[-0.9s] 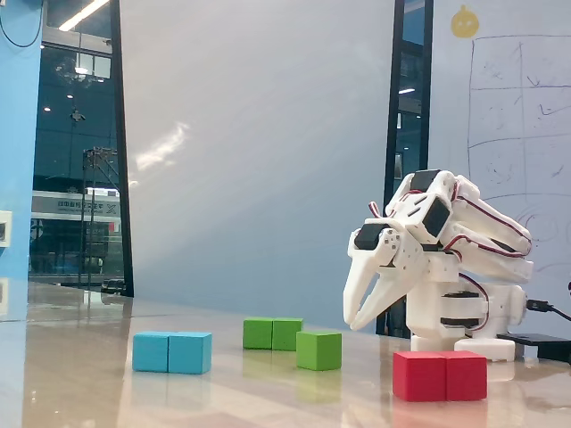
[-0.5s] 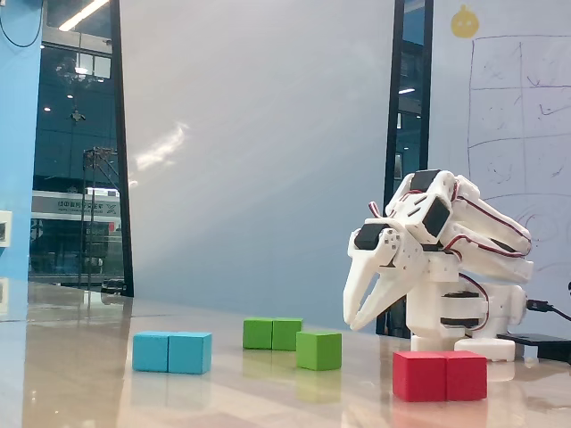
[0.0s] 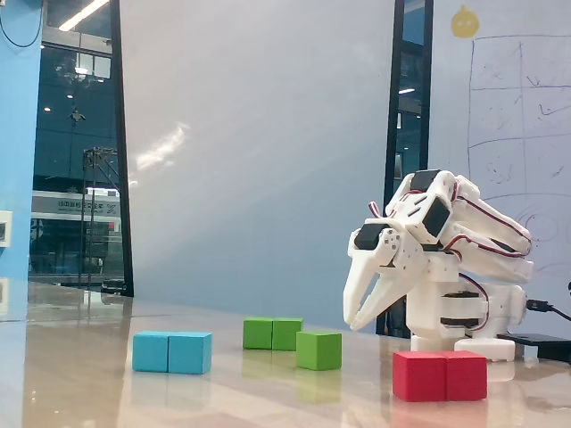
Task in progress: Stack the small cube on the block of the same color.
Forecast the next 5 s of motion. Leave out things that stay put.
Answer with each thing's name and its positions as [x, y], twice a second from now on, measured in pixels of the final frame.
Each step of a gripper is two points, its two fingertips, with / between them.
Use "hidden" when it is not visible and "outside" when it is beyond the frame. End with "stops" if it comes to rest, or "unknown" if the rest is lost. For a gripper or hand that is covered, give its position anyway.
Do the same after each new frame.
gripper: [355, 327]/[355, 327] [355, 327]/[355, 327] [355, 327]/[355, 327] [355, 328]/[355, 328] [343, 295]/[343, 295] [322, 288]/[322, 288] [335, 307]/[315, 305] [333, 322]/[282, 326] [340, 334]/[288, 345] [330, 349]/[278, 358] [331, 352]/[306, 357]

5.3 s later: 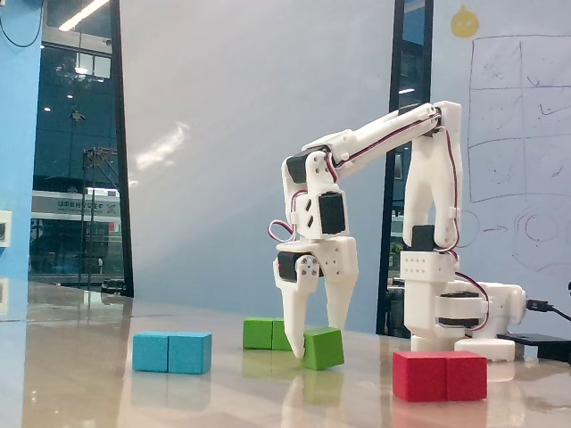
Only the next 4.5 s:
small green cube: [321, 349] [259, 310] [247, 280] [258, 293] [267, 303] stops
gripper: [331, 352]/[306, 357] [263, 310]/[236, 307] [258, 284]/[233, 281] [272, 296]/[248, 295] [282, 308]/[257, 310] [282, 307]/[242, 311] [299, 308]/[254, 318] [295, 311]/[251, 301] [343, 337]/[306, 318] [353, 330]/[352, 329]

